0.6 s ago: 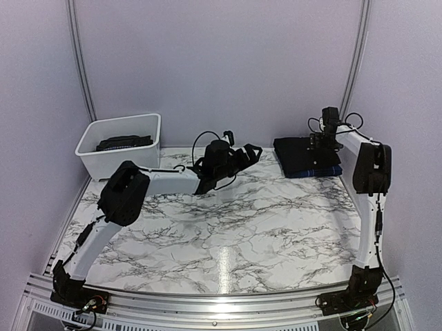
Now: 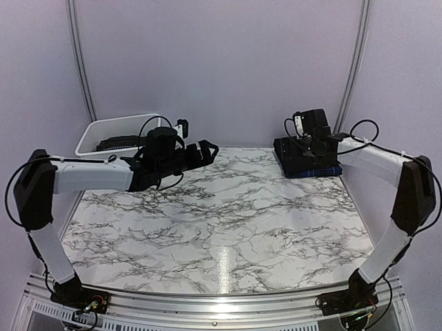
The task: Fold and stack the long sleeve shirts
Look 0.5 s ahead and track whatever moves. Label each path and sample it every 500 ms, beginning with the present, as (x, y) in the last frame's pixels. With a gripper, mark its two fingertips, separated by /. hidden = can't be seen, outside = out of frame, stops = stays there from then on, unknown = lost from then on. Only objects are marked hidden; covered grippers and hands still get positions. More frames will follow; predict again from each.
robot's left gripper: (196, 155)/(217, 148) (147, 163)/(170, 158)
robot's right gripper: (284, 147)/(308, 145) (276, 153)/(302, 152)

